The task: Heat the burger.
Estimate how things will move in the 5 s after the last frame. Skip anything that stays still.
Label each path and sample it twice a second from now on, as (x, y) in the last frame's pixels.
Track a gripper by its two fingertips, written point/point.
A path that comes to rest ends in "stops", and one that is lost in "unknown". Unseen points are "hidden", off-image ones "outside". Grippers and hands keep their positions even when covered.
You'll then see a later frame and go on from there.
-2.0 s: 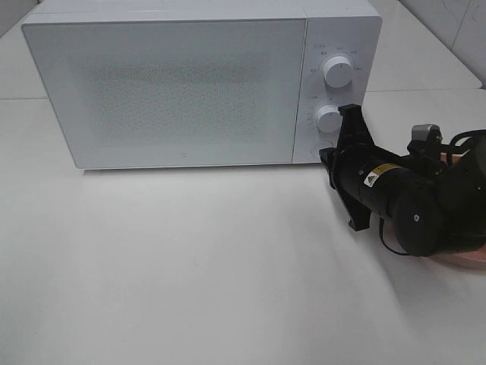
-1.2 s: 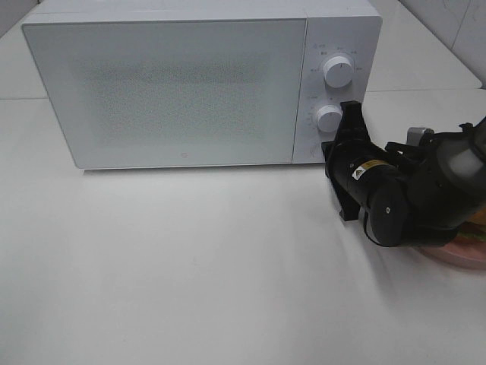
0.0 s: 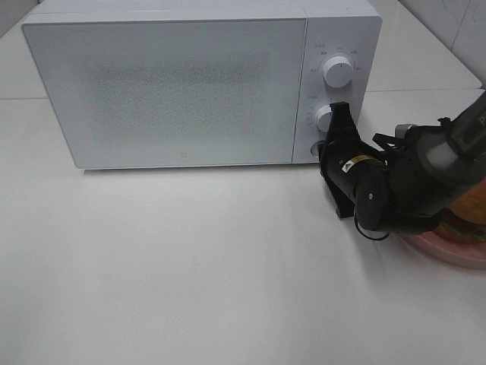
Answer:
white microwave door: (173, 94) (172, 103) (147, 128) (121, 153) (106, 168) stops
right gripper: (322, 152)/(320, 144) (320, 151)/(318, 144) (311, 155)/(308, 148) (301, 159)/(297, 152) (289, 167)/(285, 159) (273, 175)/(270, 166) (276, 171)/(272, 161) (318, 173)/(321, 166) (350, 189)/(379, 183) (349, 235)/(409, 218) (346, 230)/(399, 208)

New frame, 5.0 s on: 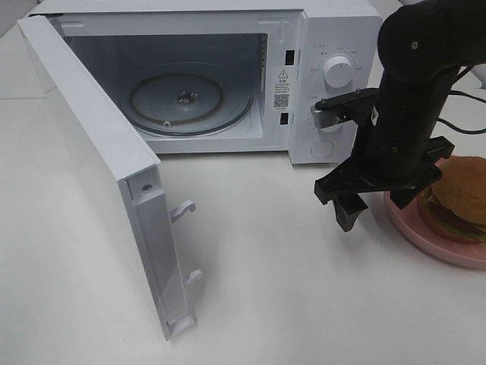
pink plate: (458, 211) (458, 211) (458, 211) (453, 208) (446, 209) (427, 224) (396, 222) (356, 210) (317, 198) (279, 195) (250, 185)
burger: (461, 200) (461, 200) (461, 200) (456, 197) (452, 198) (440, 212) (411, 209) (369, 196) (327, 182) (287, 177) (260, 167)
right gripper: (346, 230)/(399, 208) (362, 244)/(408, 216) (365, 247)/(406, 221) (382, 244)/(405, 226) (392, 245)/(403, 232) (384, 268)/(393, 254) (375, 272)/(381, 258) (366, 263)/(369, 248) (356, 254)/(356, 239) (335, 250)/(333, 235) (312, 235)/(310, 221)

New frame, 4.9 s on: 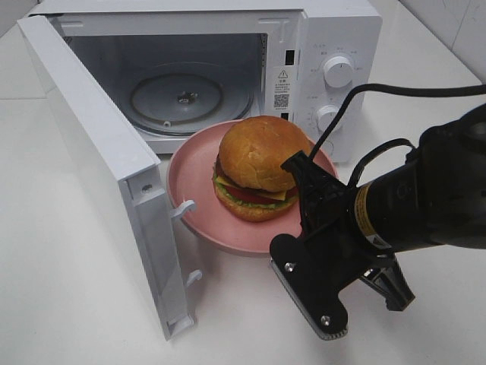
pink plate: (252, 187) (241, 179) (212, 174) (208, 158) (204, 143) (198, 130) (189, 122) (191, 107) (193, 100) (198, 104) (200, 105)
burger: (262, 169) (252, 160) (213, 156) (212, 140) (212, 125) (209, 112) (200, 103) (201, 92) (204, 85) (208, 87) (210, 88)
right gripper: (314, 237)/(313, 224) (301, 225)/(300, 212) (265, 211)/(264, 199) (260, 190)/(259, 180) (255, 170)/(254, 160) (247, 156)/(247, 146) (231, 155)/(230, 144) (211, 141)/(212, 130) (200, 133)/(202, 122) (200, 134)/(204, 123) (191, 142)/(203, 128)

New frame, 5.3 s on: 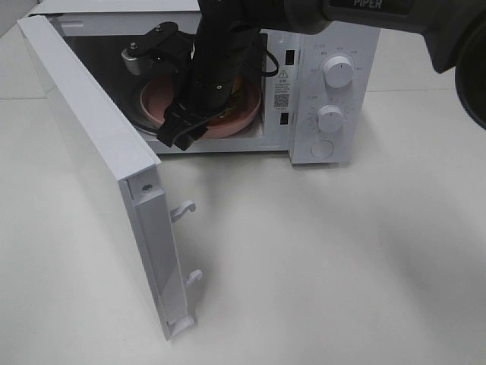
right gripper: (182, 149)/(202, 133) (178, 165)/(221, 140) (188, 185)/(239, 164) (201, 171)/(254, 151) (285, 152)/(341, 132) (386, 134)/(444, 116) (466, 144)/(484, 127) outside outside outside outside

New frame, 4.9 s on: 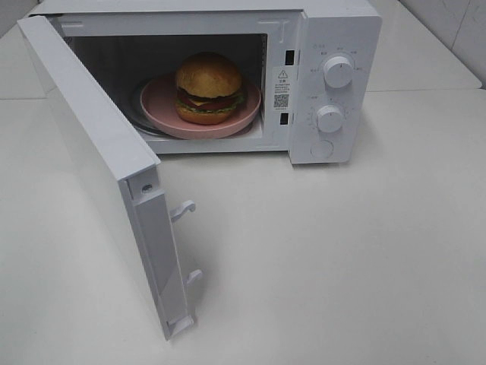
white microwave door: (106, 168) (106, 168) (106, 168) (106, 168) (106, 168) (106, 168) (111, 165) (119, 162) (157, 126) (173, 94) (173, 94)
left gripper: outside outside outside outside outside outside outside (52, 94)/(50, 103) (68, 94)/(66, 104) (111, 98)/(107, 107) (146, 108)/(143, 116)

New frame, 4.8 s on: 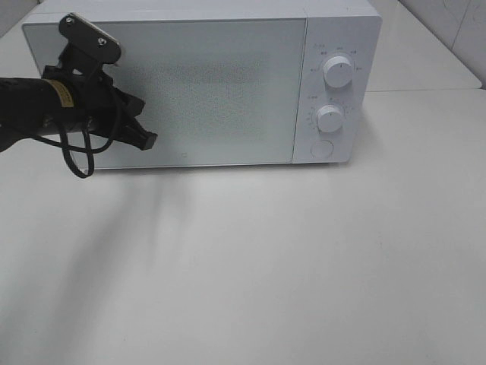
left gripper: (144, 103)/(141, 111) (150, 116)/(147, 122) outside outside outside outside outside outside outside outside outside

